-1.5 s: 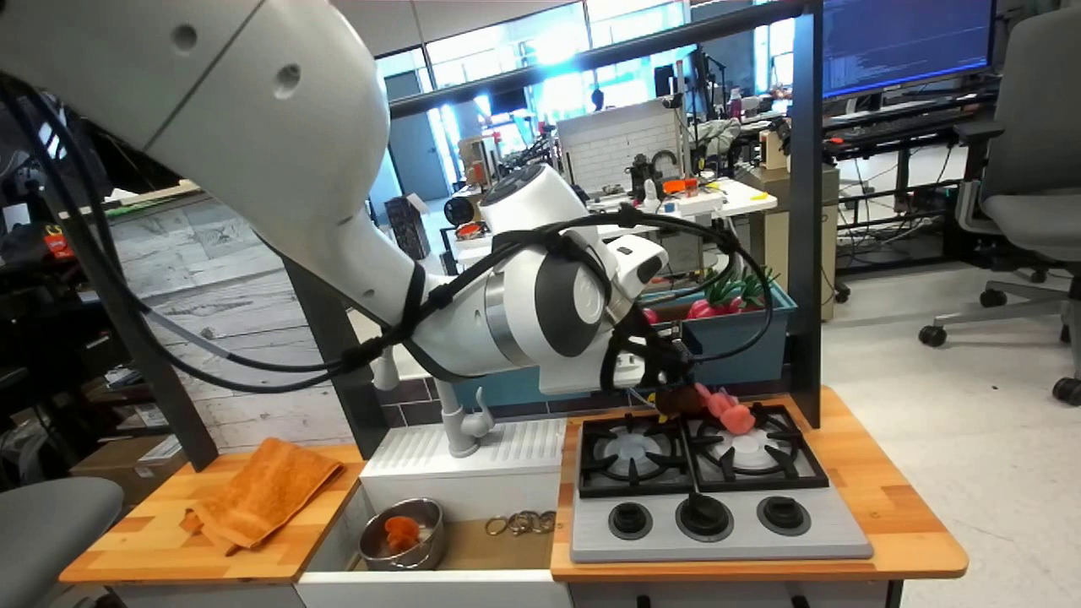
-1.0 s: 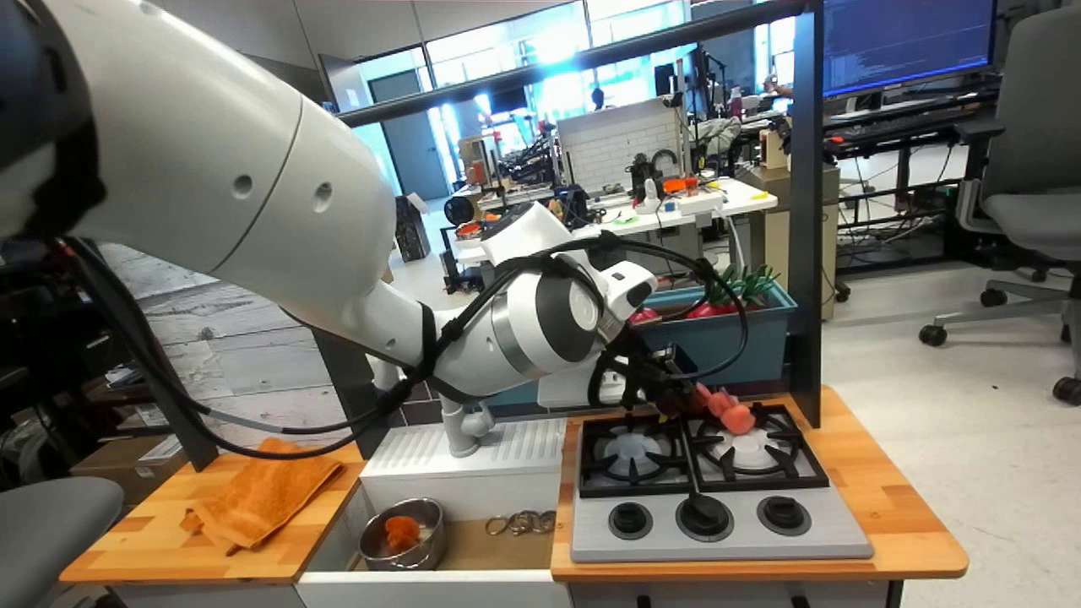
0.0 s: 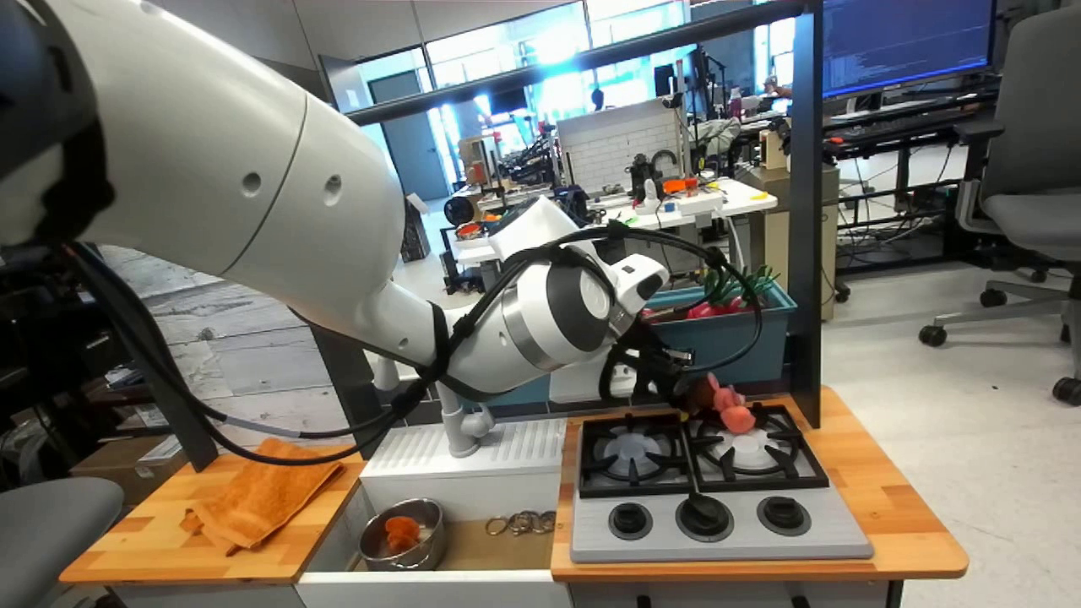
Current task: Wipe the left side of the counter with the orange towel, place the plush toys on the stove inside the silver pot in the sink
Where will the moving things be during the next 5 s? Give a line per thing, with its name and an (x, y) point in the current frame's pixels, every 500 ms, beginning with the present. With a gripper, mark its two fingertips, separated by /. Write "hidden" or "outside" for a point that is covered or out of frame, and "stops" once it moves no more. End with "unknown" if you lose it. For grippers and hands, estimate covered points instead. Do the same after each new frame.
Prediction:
brown plush toy: (692, 395) (655, 409) (617, 423) (554, 445) (476, 472) (420, 478) (414, 484) (416, 530) stops
gripper: (682, 402)/(680, 402) (647, 396)/(645, 396) (570, 423)/(569, 424) (511, 492)/(509, 494) (428, 539)/(425, 541) (374, 510)/(372, 512) (392, 488)/(376, 501) (395, 487)/(374, 504) (371, 455)/(310, 496) (309, 396)/(223, 419) (299, 431)/(208, 441)

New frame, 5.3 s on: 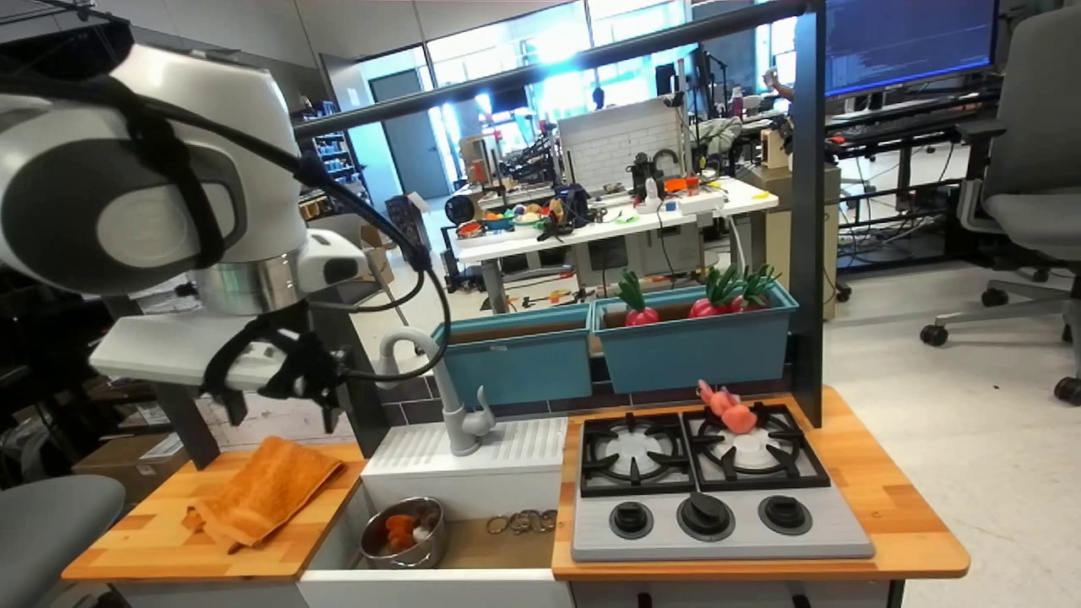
gripper: (331, 428)/(247, 422) (333, 430)/(249, 425) (498, 382)/(422, 382) (730, 403)/(643, 385) (732, 394)/(651, 373) (793, 368)/(710, 364) (753, 411)/(682, 401) (760, 410)/(689, 401) (754, 418)/(695, 407) (729, 410)/(711, 406) (697, 416)/(693, 416)

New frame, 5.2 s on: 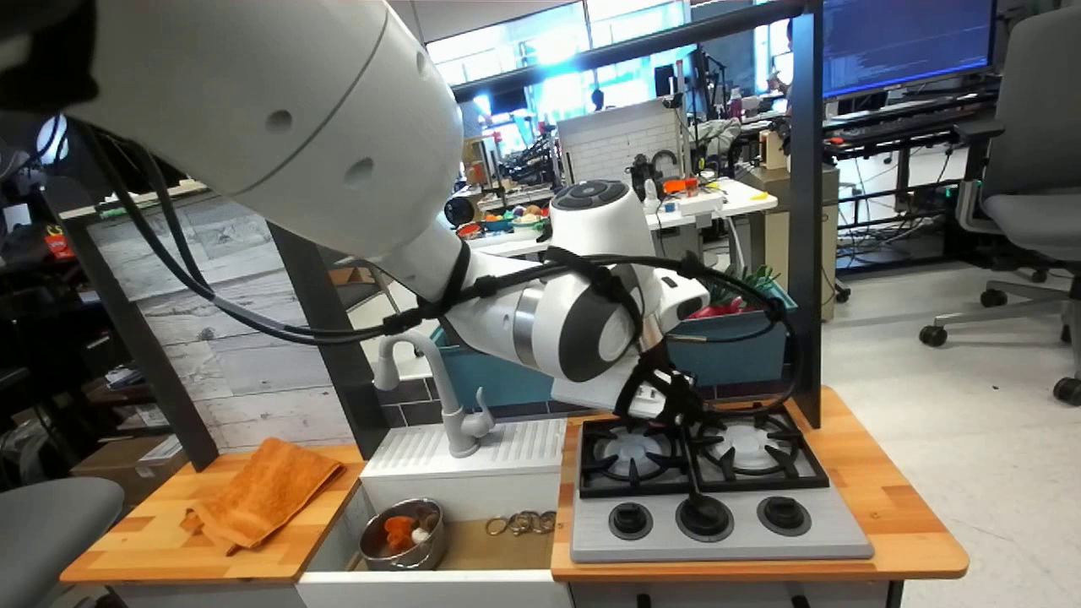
pink plush bunny: hidden (559, 434) hidden hidden hidden hidden (473, 527) (488, 532) (505, 539) stops
gripper: (659, 418)/(655, 417) (563, 438)/(560, 438) (432, 494)/(428, 495) (258, 558)/(253, 560) (257, 514)/(253, 516) (380, 449)/(375, 451) (409, 440)/(379, 448) (401, 419)/(337, 438) (369, 379)/(295, 398) (368, 384)/(294, 403) (419, 406)/(345, 424)

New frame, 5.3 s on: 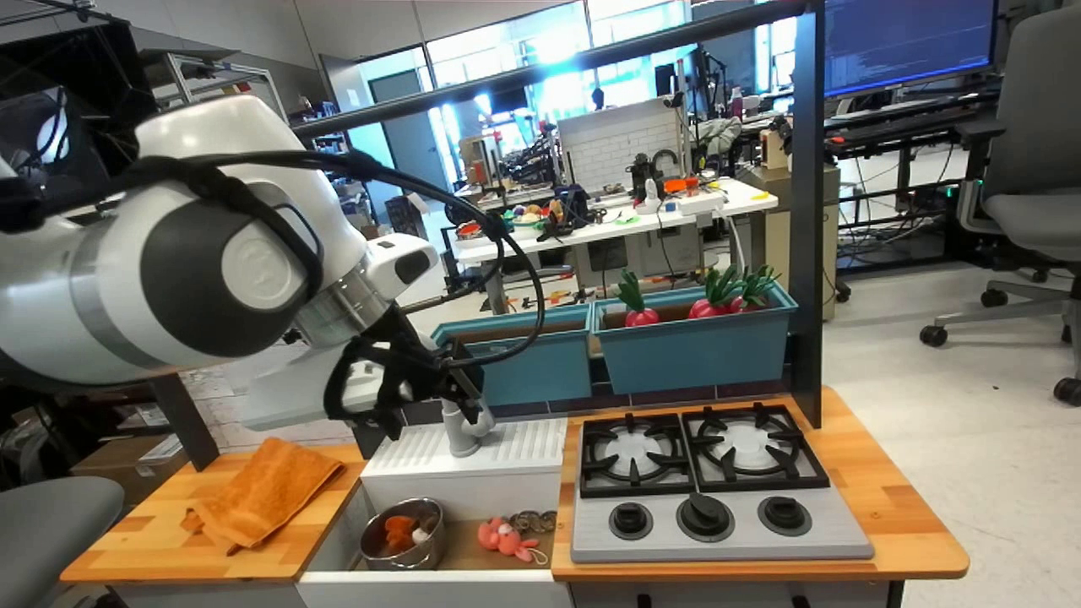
pink plush bunny: (505, 539) (505, 539) (508, 540) (512, 542) (523, 539) (499, 515) (402, 487) (377, 479) (388, 495) (400, 522) (400, 522)
gripper: (472, 417)/(402, 434) (474, 423)/(405, 440) (491, 479)/(434, 493) (521, 527)/(468, 536) (535, 533)/(510, 535) (505, 509)/(497, 509) (407, 473)/(399, 472) (384, 468)/(376, 468) (394, 480)/(385, 479) (410, 492)/(380, 490) (417, 465)/(360, 464)

